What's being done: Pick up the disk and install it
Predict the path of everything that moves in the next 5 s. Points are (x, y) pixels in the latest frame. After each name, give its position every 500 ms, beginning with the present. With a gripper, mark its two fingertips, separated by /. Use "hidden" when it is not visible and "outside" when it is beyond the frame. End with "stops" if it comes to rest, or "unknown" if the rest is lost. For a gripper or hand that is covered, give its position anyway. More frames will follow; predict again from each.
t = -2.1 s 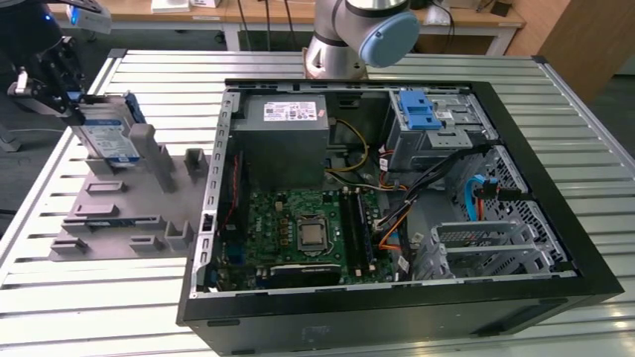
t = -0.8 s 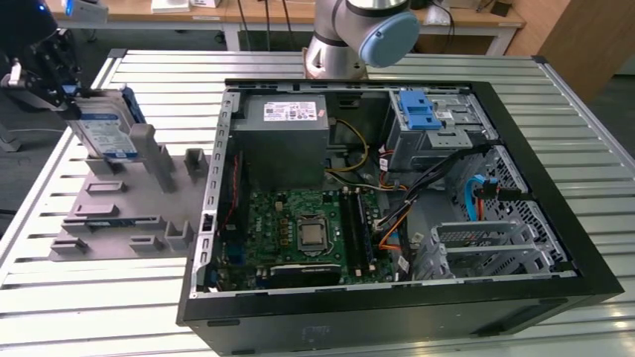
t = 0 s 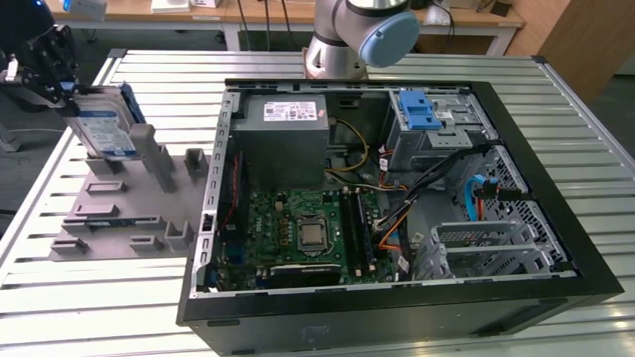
hard drive in blue caddy: (106, 123) (106, 121) (105, 120) (105, 119) (104, 118) (104, 117) (104, 116) (103, 115) stops
black robot gripper: (70, 112)/(76, 99) (69, 110)/(75, 98) (68, 109)/(74, 96) (67, 108)/(73, 95) (66, 107)/(72, 94) (66, 106)/(72, 93) (65, 105)/(71, 92) (65, 104)/(70, 91) stops

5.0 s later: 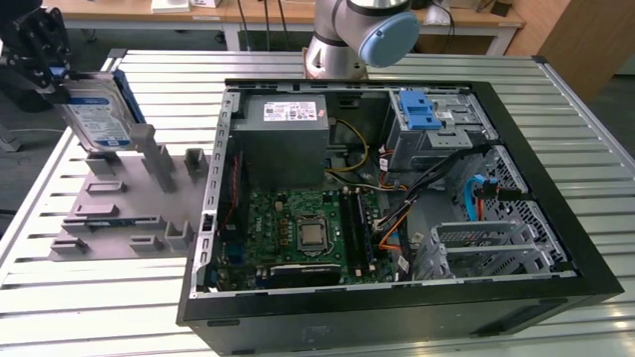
hard drive in blue caddy: (101, 111) (101, 110) (100, 108) (99, 107) (99, 106) (98, 105) (97, 103) (96, 101) (96, 99) stops
black robot gripper: (62, 100)/(67, 87) (61, 98)/(66, 85) (60, 96)/(66, 84) (59, 95)/(65, 82) (58, 94)/(64, 81) (57, 93)/(63, 80) (56, 91)/(62, 78) (53, 89)/(59, 76) (52, 87)/(58, 74) (51, 85)/(57, 72) (49, 83)/(55, 70)

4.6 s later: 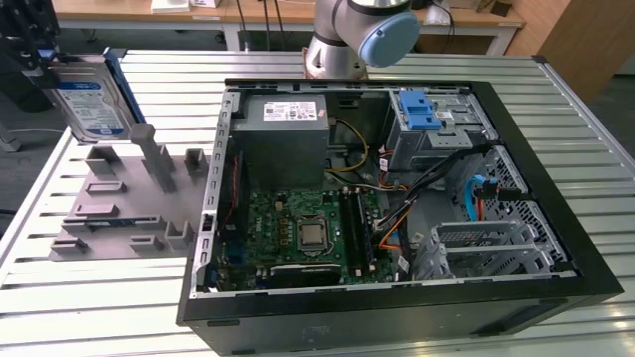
hard drive in blue caddy: (94, 97) (94, 95) (93, 93) (91, 91) (90, 89) (89, 87) (88, 84) (87, 82) (85, 79) (84, 76) (83, 74)
black robot gripper: (51, 84)/(57, 71) (48, 82)/(55, 69) (47, 80)/(54, 67) (46, 78)/(53, 65) (44, 76)/(51, 63) (42, 74)/(49, 61) (40, 71)/(47, 58) (38, 68)/(45, 55) (37, 65)/(43, 52) (35, 62)/(41, 49) (32, 59)/(39, 46)

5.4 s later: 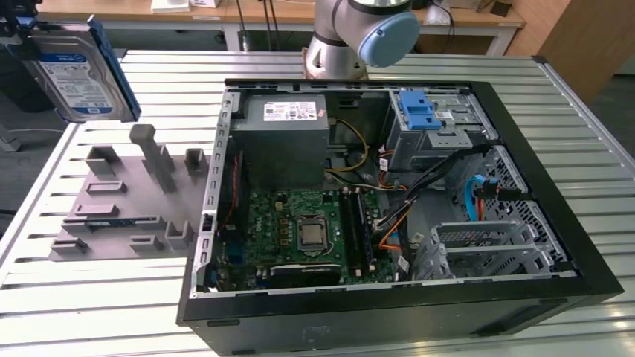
hard drive in blue caddy: (81, 71) (80, 69) (78, 66) (76, 62) (74, 59) (73, 56) (71, 52) (69, 48) (66, 44) (64, 39) (62, 35)
black robot gripper: (31, 57)/(38, 44) (29, 53)/(36, 40) (26, 49)/(33, 36) (24, 46)/(31, 33) (21, 42)/(28, 29) (18, 39)/(25, 26) (16, 35)/(23, 22) (12, 30)/(20, 17) (9, 25)/(17, 13) (6, 21)/(14, 8) outside

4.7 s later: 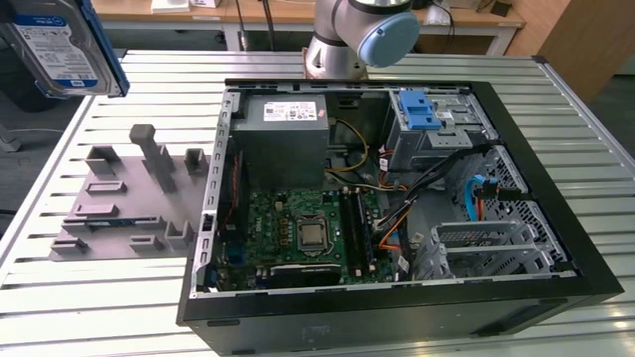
hard drive in blue caddy: (64, 38) (62, 33) (60, 28) (58, 24) (55, 19) (53, 14) (51, 10) (49, 8) (48, 5) stops

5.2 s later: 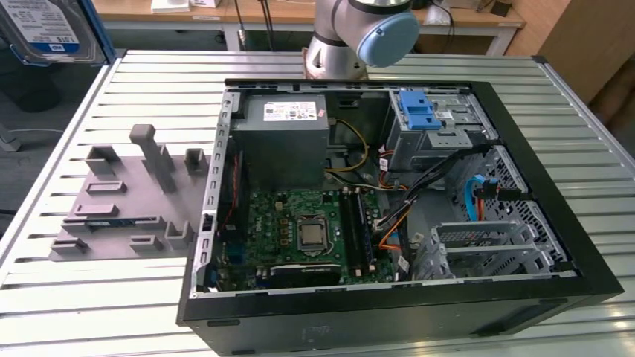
hard drive in blue caddy: (46, 0) (47, 0) (48, 1) (49, 1) (51, 2) (54, 2) (57, 4) (60, 5) (63, 6) (66, 7) (68, 8)

